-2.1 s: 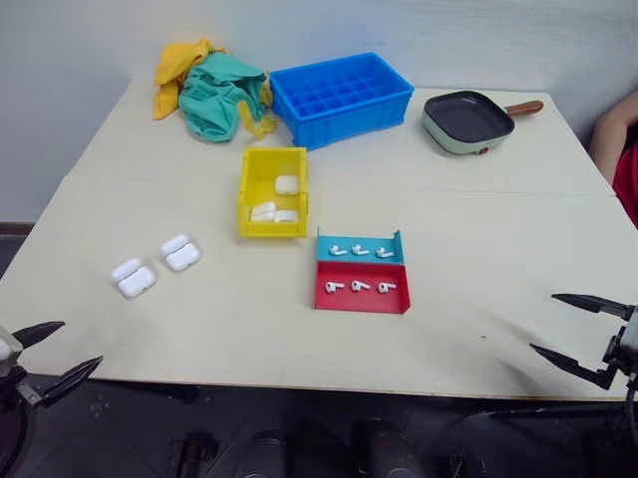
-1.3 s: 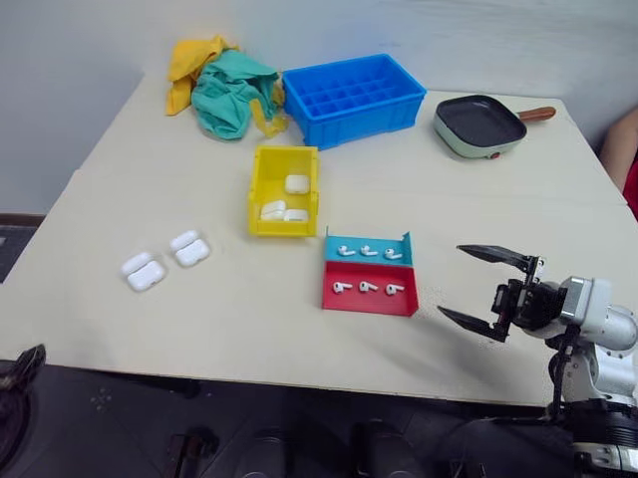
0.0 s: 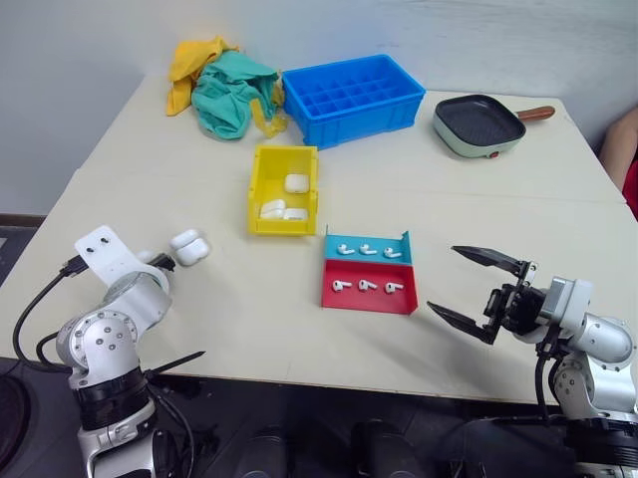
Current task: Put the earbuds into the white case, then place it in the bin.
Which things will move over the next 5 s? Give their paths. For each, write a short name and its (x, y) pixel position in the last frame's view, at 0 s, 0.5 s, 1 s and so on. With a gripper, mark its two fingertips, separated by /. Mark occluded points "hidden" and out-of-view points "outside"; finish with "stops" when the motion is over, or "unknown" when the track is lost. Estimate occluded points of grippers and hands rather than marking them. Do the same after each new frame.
white earbud case: (143, 271) (145, 270) (159, 262) (252, 240) (327, 293) (307, 290) (306, 291) (307, 291) (307, 291) (305, 293) (299, 291)
white earbud: (394, 289) (394, 289) (395, 289) (398, 288) (396, 287) (405, 288) (404, 287) (403, 286) (402, 286) (403, 295) (412, 324)
left gripper: (124, 286)/(167, 264) (127, 285)/(167, 267) (146, 271)/(178, 265) (245, 230)/(271, 263) (320, 275)/(340, 322) (301, 274)/(322, 318) (301, 275)/(322, 318) (302, 276)/(322, 317) (302, 276)/(322, 317) (300, 278)/(320, 319) (294, 277)/(314, 316)
right gripper: (452, 247)/(427, 302) (453, 250)/(428, 304) (457, 257)/(432, 310) (488, 275)/(462, 324) (514, 314)/(490, 354) (420, 269)/(413, 313) (408, 273)/(403, 300) (403, 275)/(400, 298) (400, 278)/(398, 296) (398, 283)/(397, 293) (396, 282)/(395, 293)

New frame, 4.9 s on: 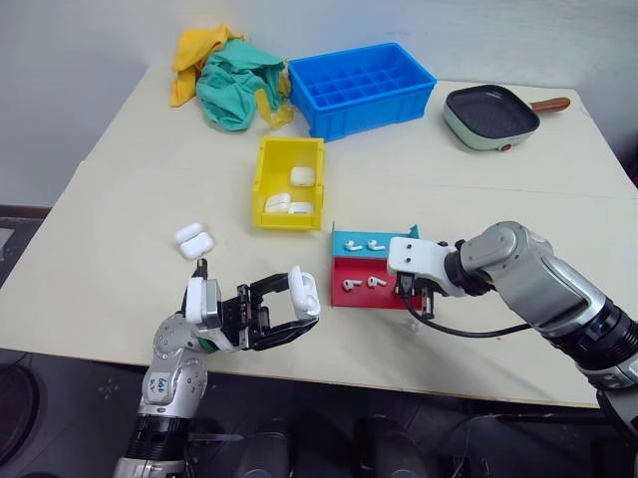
white earbud case: (304, 294) (279, 281) (275, 278) (279, 281) (278, 283) (282, 286) (308, 277) (320, 239) (321, 248) (323, 252) (325, 259)
white earbud: (375, 282) (373, 281) (377, 282) (376, 279) (377, 278) (379, 284) (400, 257) (366, 225) (334, 227) (336, 231) (336, 238)
left gripper: (299, 279)/(319, 320) (273, 269)/(295, 304) (269, 267)/(293, 301) (273, 270)/(297, 305) (272, 272)/(296, 307) (276, 274)/(299, 310) (302, 264)/(324, 307) (312, 233)/(335, 276) (314, 241)/(337, 286) (316, 244)/(339, 290) (318, 250)/(341, 296)
right gripper: (397, 286)/(396, 292) (395, 268)/(390, 300) (379, 269)/(373, 300) (375, 271)/(371, 287) (376, 272)/(373, 284) (379, 278)/(376, 290) (398, 249)/(393, 265) (361, 212)/(354, 236) (329, 213)/(323, 237) (332, 218)/(325, 241) (333, 226)/(326, 249)

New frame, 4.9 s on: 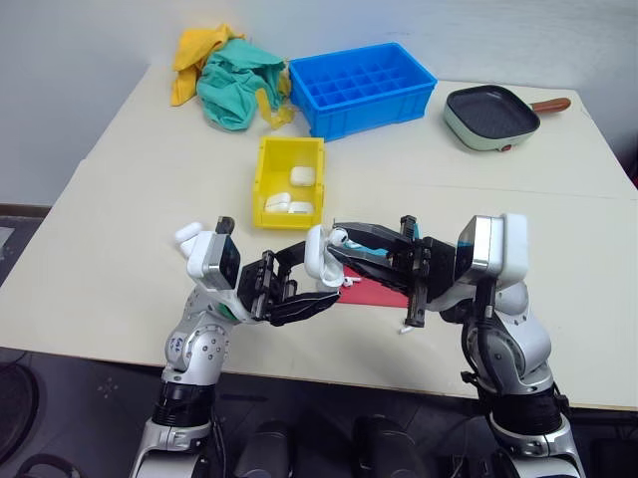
white earbud case: (324, 258) (328, 266) (332, 267) (326, 267) (308, 272) (289, 278) (294, 278) (293, 279) (293, 279) (294, 276) (295, 273)
white earbud: (337, 237) (333, 244) (336, 245) (331, 246) (312, 256) (293, 266) (298, 266) (297, 267) (297, 267) (298, 264) (299, 261)
left gripper: (317, 249)/(340, 295) (321, 255)/(345, 302) (325, 256)/(348, 302) (319, 257)/(342, 301) (301, 264)/(325, 303) (282, 271)/(308, 306) (287, 271)/(313, 306) (286, 272)/(313, 307) (286, 272)/(313, 307) (287, 269)/(314, 304) (288, 266)/(315, 301)
right gripper: (334, 225)/(327, 247) (328, 232)/(323, 255) (331, 233)/(327, 256) (366, 234)/(357, 260) (443, 246)/(425, 278) (519, 258)/(493, 297) (404, 222)/(399, 248) (390, 229)/(391, 249) (394, 235)/(396, 253) stops

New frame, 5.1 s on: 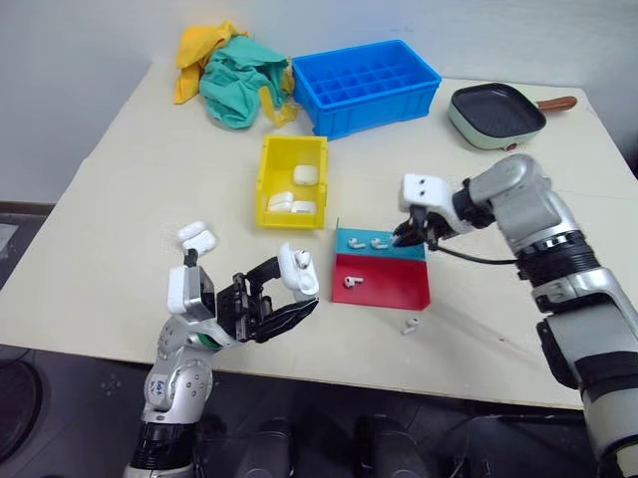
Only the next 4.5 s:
white earbud case: (298, 271) (314, 247) (320, 242) (322, 246) (324, 249) (324, 256) (326, 262) (306, 231) (287, 200) (281, 181)
white earbud: (302, 259) (320, 235) (326, 231) (328, 234) (330, 236) hidden hidden hidden hidden hidden
white earbud: (396, 239) (402, 183) (349, 227) (334, 248) (334, 258) hidden hidden hidden hidden hidden
left gripper: (291, 263)/(319, 299) (306, 242)/(334, 279) (313, 238)/(340, 276) (315, 241)/(342, 281) (317, 243)/(340, 279) (317, 244)/(334, 280) (315, 250)/(331, 287) (274, 242)/(293, 279) (233, 233)/(255, 270) (189, 258)/(213, 298)
right gripper: (394, 233)/(394, 245) (402, 173)/(396, 188) (349, 217)/(343, 234) (335, 236)/(329, 259) (342, 241)/(342, 277) (356, 248)/(355, 263) (365, 260)/(361, 269) (415, 252)/(398, 275) (465, 244)/(435, 280) (491, 248)/(460, 296)

